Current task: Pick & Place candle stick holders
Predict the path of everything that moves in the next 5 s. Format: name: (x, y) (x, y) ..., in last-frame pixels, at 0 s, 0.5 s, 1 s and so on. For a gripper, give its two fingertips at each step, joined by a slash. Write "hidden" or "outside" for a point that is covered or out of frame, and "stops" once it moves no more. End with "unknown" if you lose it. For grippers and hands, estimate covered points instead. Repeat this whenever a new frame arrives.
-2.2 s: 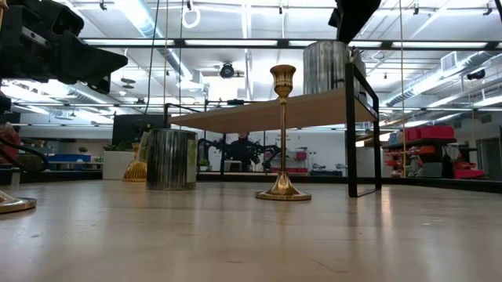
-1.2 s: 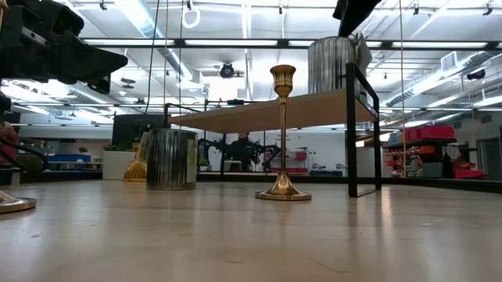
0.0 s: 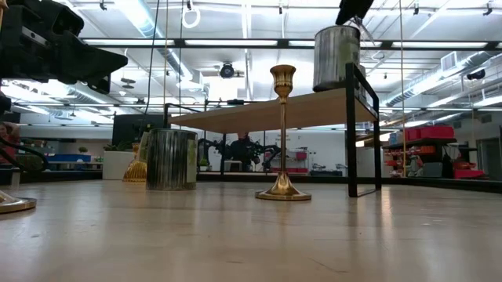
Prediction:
robot's right gripper: (338, 24)/(338, 24) (340, 34)/(340, 34) (339, 38)/(339, 38) (339, 38)/(339, 38) (339, 37)/(339, 39) (340, 32)/(337, 40) (340, 36)/(340, 41) (344, 49)/(344, 49) (349, 65)/(349, 65) (350, 73)/(350, 73) (353, 72)/(353, 72)

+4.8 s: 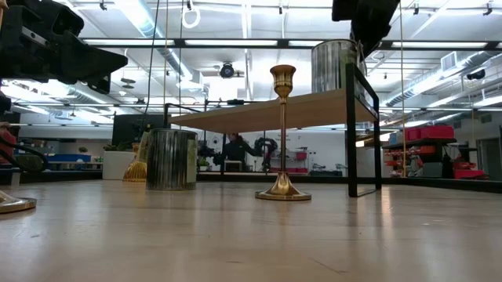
robot's right gripper: (351, 72)/(351, 72) (357, 70)/(357, 70) (356, 69)/(356, 69) (351, 59)/(351, 59) (350, 40)/(350, 40) (354, 14)/(354, 14) outside (389, 4)/(388, 5) (410, 5)/(408, 7) outside outside

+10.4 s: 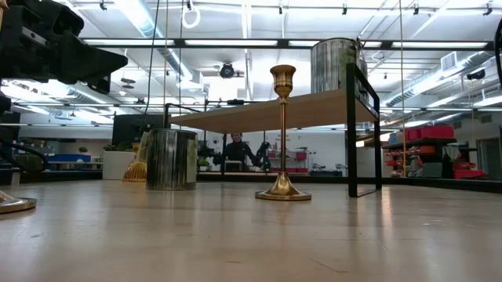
gold candlestick holder: hidden hidden hidden hidden hidden hidden (261, 5) (258, 20) (252, 43) (246, 65) (248, 68)
robot's right gripper: outside outside outside outside outside outside outside (262, 2)/(262, 3) (251, 25)/(252, 26) (243, 55)/(244, 55) (247, 60)/(247, 60)

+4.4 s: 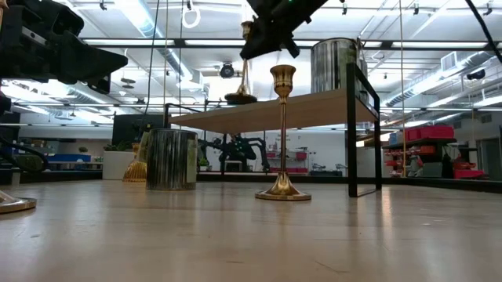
robot's right gripper: (243, 54)/(243, 54) (246, 59)/(246, 59) (245, 65)/(246, 65) (242, 62)/(248, 67) (240, 57)/(253, 68) (261, 20)/(271, 35) outside/(288, 5) outside outside/(271, 4) (278, 26)/(271, 49) (281, 52)/(271, 67)

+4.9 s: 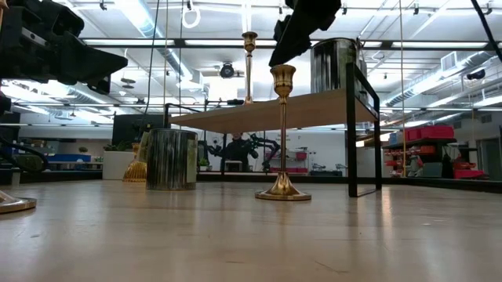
gold candlestick holder: (283, 134) (283, 134) (283, 134) (283, 134) (281, 130) (275, 107) (266, 61) (265, 41) (273, 51) (282, 61) (285, 64)
robot's right gripper: (281, 50)/(272, 65) (287, 61)/(275, 76) (287, 72)/(275, 84) (283, 75)/(274, 84) (282, 75)/(275, 83) (276, 49)/(269, 58) outside outside/(272, 1) (276, 3)/(277, 12) (281, 22)/(284, 29) (284, 25)/(286, 32)

